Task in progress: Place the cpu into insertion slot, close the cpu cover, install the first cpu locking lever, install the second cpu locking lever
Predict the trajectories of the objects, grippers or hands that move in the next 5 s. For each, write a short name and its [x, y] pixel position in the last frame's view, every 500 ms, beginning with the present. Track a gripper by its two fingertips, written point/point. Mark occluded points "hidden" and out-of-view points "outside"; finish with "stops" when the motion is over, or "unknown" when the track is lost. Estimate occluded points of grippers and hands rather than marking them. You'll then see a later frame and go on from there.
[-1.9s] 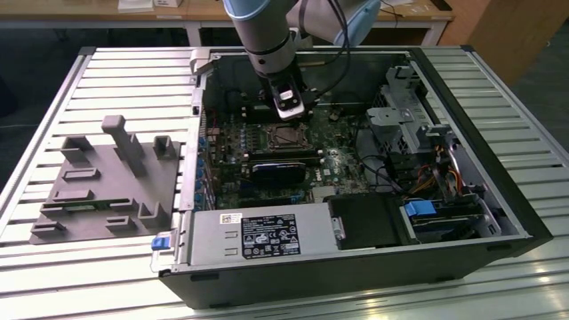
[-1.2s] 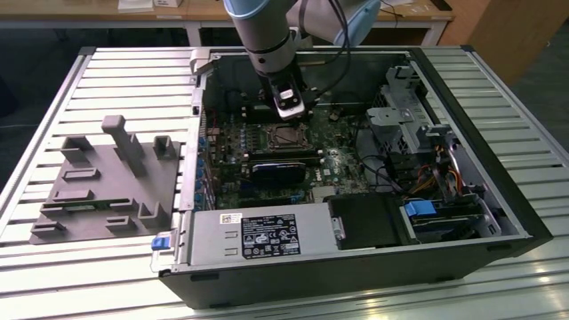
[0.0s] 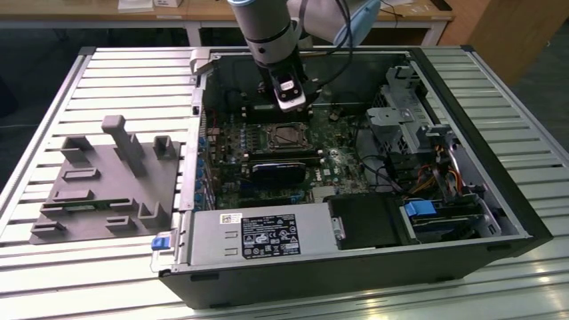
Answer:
gripper: [299, 116]/[299, 116] [297, 116]/[297, 116] [292, 118]/[292, 118] [290, 120]/[290, 120] [290, 121]/[290, 121] [290, 123]/[290, 123] stops

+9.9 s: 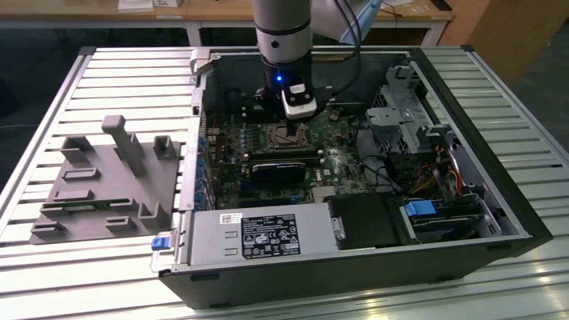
gripper: [294, 133]/[294, 133] [294, 135]/[294, 135] [293, 135]/[293, 135] [292, 136]/[292, 136] [291, 138]/[291, 138] [290, 139]/[290, 139] [289, 140]/[289, 140] [286, 143]/[286, 143] stops

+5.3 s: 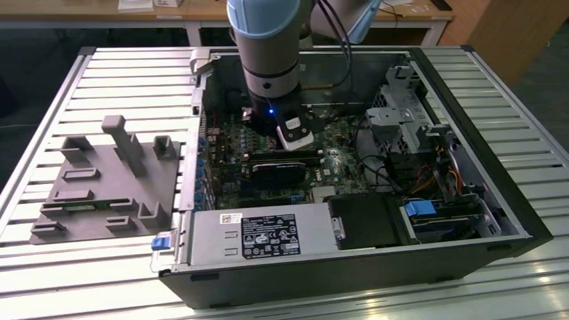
gripper: [282, 144]/[282, 144] [282, 145]/[282, 145] [280, 145]/[280, 145] [280, 148]/[280, 148] [279, 146]/[278, 146] [278, 148]/[278, 148] [276, 147]/[276, 147] [274, 148]/[274, 148] [272, 148]/[272, 148] [269, 148]/[269, 148] [267, 149]/[267, 149]

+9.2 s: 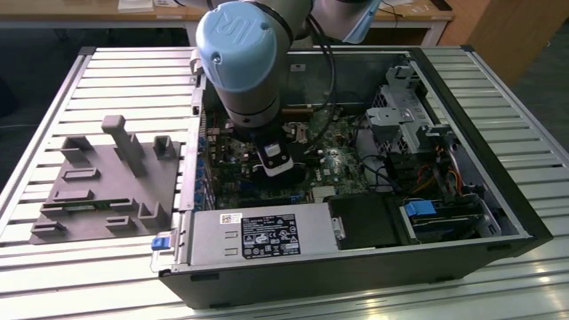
gripper: [266, 147]/[266, 147] [266, 145]/[266, 145] [269, 144]/[269, 144] [271, 144]/[271, 144] [273, 145]/[273, 145] [275, 147]/[275, 147] [277, 149]/[277, 149] [277, 148]/[277, 148] [277, 145]/[277, 145] [282, 143]/[282, 143] [288, 142]/[288, 142]

